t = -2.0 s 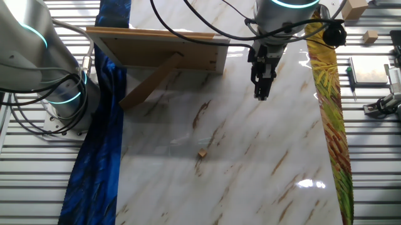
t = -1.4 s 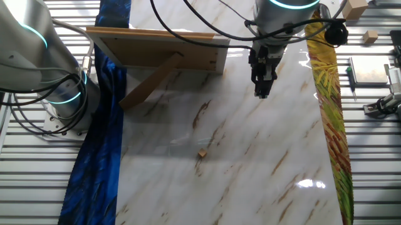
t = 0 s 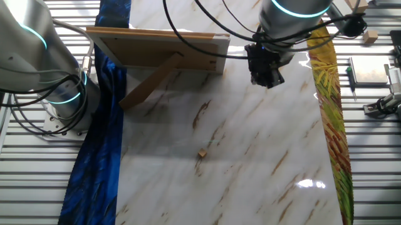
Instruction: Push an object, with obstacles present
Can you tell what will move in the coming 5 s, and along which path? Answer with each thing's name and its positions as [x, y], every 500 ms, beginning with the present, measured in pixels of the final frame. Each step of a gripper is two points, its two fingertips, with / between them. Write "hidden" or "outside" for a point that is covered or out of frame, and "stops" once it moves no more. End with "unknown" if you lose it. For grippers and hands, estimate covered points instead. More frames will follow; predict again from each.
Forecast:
gripper: [255, 82]/[255, 82] [262, 87]/[262, 87] [276, 107]/[276, 107] [277, 112]/[277, 112] [277, 112]/[277, 112] [274, 114]/[274, 114] [248, 125]/[248, 125] [229, 132]/[229, 132] [228, 133]/[228, 133] [227, 133]/[227, 133] [214, 144]/[214, 144]

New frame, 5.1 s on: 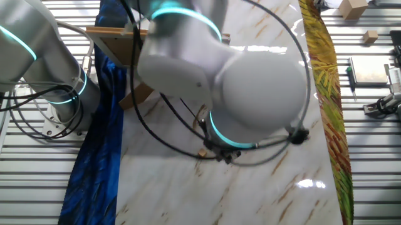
small wooden cube: [202, 153] [202, 153] hidden hidden hidden hidden hidden hidden hidden hidden [211, 141]
gripper: [214, 146]/[214, 146] [211, 153]/[211, 153] [204, 155]/[204, 155] [200, 158]/[200, 158] [198, 158]/[198, 158] [198, 159]/[198, 159] [196, 157]/[196, 157] [196, 158]/[196, 158] [196, 158]/[196, 158] [205, 156]/[205, 156] [215, 144]/[215, 144]

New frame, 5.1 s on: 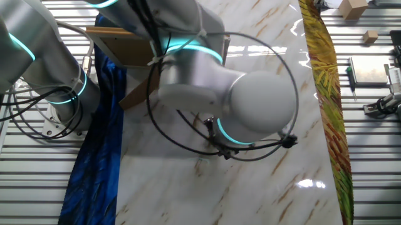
gripper: [216, 143]/[216, 143] [218, 143]/[218, 143] [211, 145]/[211, 145] [202, 145]/[202, 145] [203, 145]/[203, 145] [207, 143]/[207, 143] [208, 141]/[208, 141] [212, 139]/[212, 139] [215, 137]/[215, 137] [220, 135]/[220, 135] [227, 130]/[227, 130]

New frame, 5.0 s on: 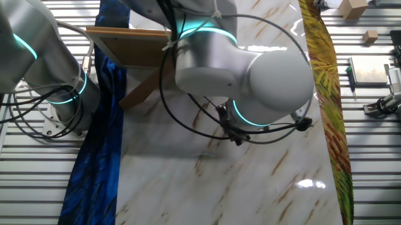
gripper: [227, 130]/[227, 130] [232, 127]/[232, 127] [233, 126]/[233, 126] [224, 130]/[224, 130] [216, 133]/[216, 133] [221, 133]/[221, 133] [224, 132]/[224, 132] [227, 131]/[227, 131] [232, 127]/[232, 127] [235, 124]/[235, 124] [235, 124]/[235, 124]

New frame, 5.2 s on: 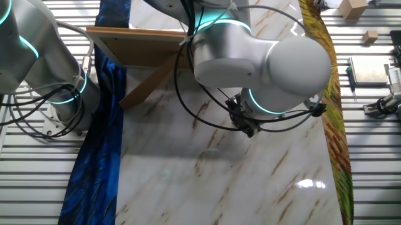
gripper: [235, 124]/[235, 124] [236, 124]/[236, 124] [240, 120]/[240, 120] [247, 113]/[247, 113] [247, 112]/[247, 112] [247, 112]/[247, 112] [246, 112]/[246, 112] [245, 119]/[245, 119] [247, 123]/[247, 123] [251, 118]/[251, 118] [252, 106]/[252, 106]

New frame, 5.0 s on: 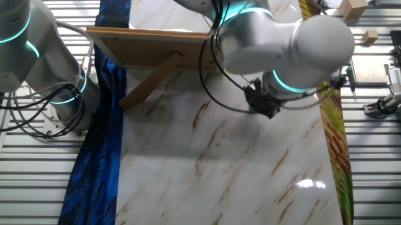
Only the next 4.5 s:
gripper: [252, 109]/[252, 109] [254, 98]/[254, 98] [256, 100]/[256, 100] [258, 105]/[258, 105] [261, 104]/[261, 104] [265, 101]/[265, 101] [262, 94]/[262, 94] [261, 90]/[261, 90] stops

